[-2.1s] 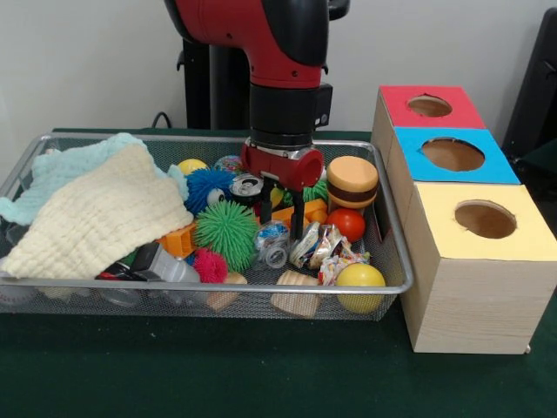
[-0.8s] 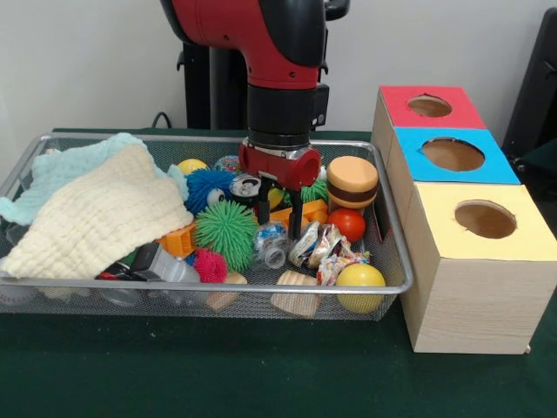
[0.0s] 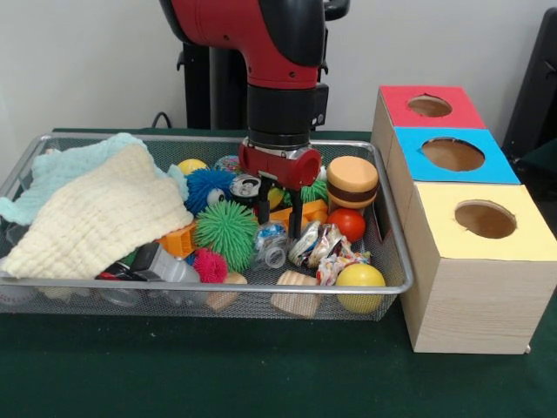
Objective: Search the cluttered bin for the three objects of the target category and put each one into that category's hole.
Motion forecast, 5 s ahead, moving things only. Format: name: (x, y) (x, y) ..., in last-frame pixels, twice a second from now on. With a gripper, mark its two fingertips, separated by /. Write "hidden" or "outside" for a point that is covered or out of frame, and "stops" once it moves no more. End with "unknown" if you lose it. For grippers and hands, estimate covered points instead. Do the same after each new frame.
crushed clear plastic bottle: (271, 245) (271, 245) (269, 245) (262, 244) (260, 244) (260, 244) (260, 244) (260, 244) (254, 245) stops
robot gripper: (264, 233)/(294, 241) (263, 232)/(294, 240) (261, 231)/(293, 240) (254, 229)/(285, 237) (253, 228)/(284, 237) (253, 228)/(285, 237) (253, 228)/(285, 237) (253, 228)/(285, 237) (263, 229)/(276, 233) stops

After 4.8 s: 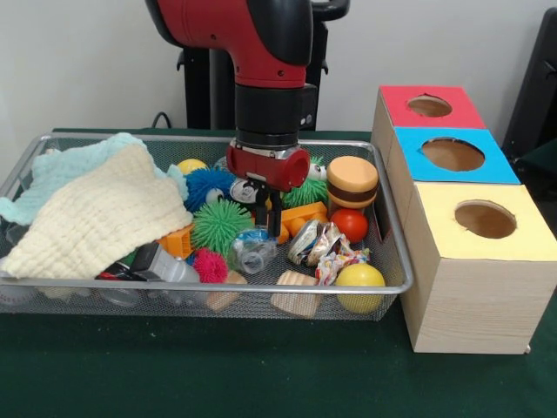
crushed clear plastic bottle: (252, 250) (253, 246) (249, 239) (246, 226) (264, 198) (300, 163) (325, 131) (348, 110) (377, 98) (396, 96) (419, 90)
robot gripper: (261, 233)/(274, 237) (260, 226)/(274, 231) (257, 220)/(271, 224) (254, 208)/(269, 212) (273, 179)/(289, 184) (306, 142)/(324, 146) (330, 110)/(349, 114) (350, 89)/(370, 93) (377, 77)/(398, 81) (394, 76)/(415, 78) (416, 69)/(436, 72)

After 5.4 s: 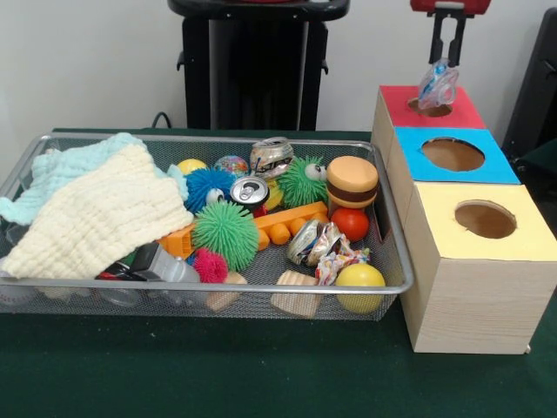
crushed clear plastic bottle: (438, 84) (444, 79) (442, 83) (442, 95) (446, 106) (464, 107) (471, 118) (452, 130) (444, 135) (448, 136) (452, 147)
robot gripper: (434, 64)/(453, 67) (441, 59)/(460, 62) (439, 64)/(458, 66) (439, 75)/(459, 77) (443, 86)/(463, 89) (460, 88)/(480, 91) (467, 96)/(488, 99) (449, 108)/(469, 112) (442, 113)/(462, 116) (447, 114)/(466, 117) (442, 117)/(473, 122)

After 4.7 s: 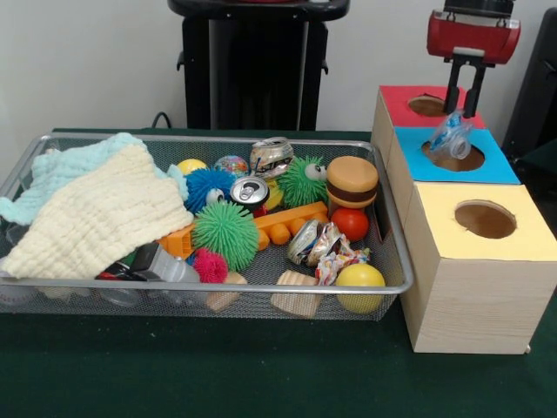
crushed clear plastic bottle: (451, 137) (452, 153) hidden hidden hidden hidden hidden hidden hidden hidden hidden
robot gripper: (449, 114)/(468, 118) (437, 118)/(477, 125) (434, 121)/(478, 128) (426, 115)/(472, 121) (362, 110)/(409, 115) (271, 117)/(314, 123) (242, 127)/(285, 132) (199, 129)/(241, 131) (146, 124)/(187, 126) (141, 121)/(182, 120) (137, 126)/(180, 124)

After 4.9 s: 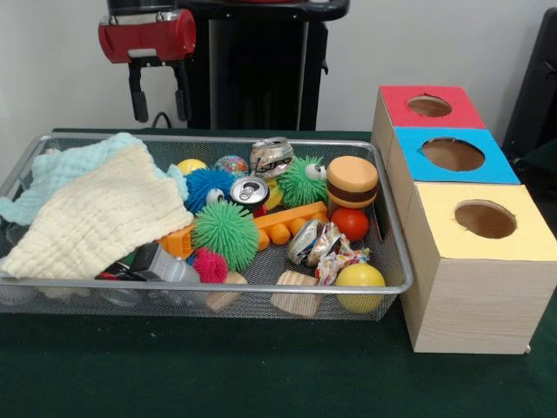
pale yellow cloth: (100, 216) (100, 216) (100, 216) (100, 216) (99, 216) (96, 215) (96, 223) (94, 233) (95, 230) (106, 203) (128, 179)
light blue cloth: (91, 179) (91, 179) (91, 179) (91, 179) (91, 180) (91, 180) (92, 184) (92, 188) (92, 188) (109, 172) (132, 157)
robot gripper: (142, 122)/(184, 120) (117, 140)/(162, 138) (96, 165)/(143, 164) (116, 185)/(163, 184) (101, 187)/(145, 188) (75, 182)/(118, 183) (82, 208)/(126, 209) (96, 225)/(119, 226) (96, 211)/(114, 213) (111, 165)/(129, 166) (137, 134)/(155, 134)

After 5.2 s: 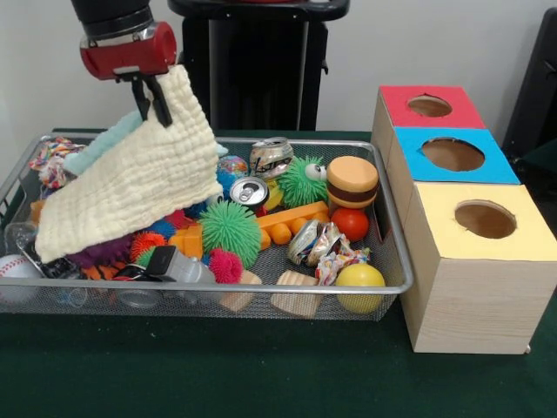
pale yellow cloth: (139, 172) (176, 148) (236, 132) (275, 135) (318, 150) (331, 167) (325, 200) stops
light blue cloth: (142, 153) (174, 138) (239, 129) (261, 132) (297, 142) (309, 153) (309, 171) stops
robot gripper: (149, 126)/(167, 126) (187, 107)/(206, 106) (231, 90)/(250, 88) (275, 85)/(295, 83) (320, 96)/(341, 95) (344, 115)/(364, 114) (299, 125)/(343, 122) (251, 130)/(293, 129) (178, 138)/(223, 139) (142, 158)/(191, 160) (124, 174)/(174, 179)

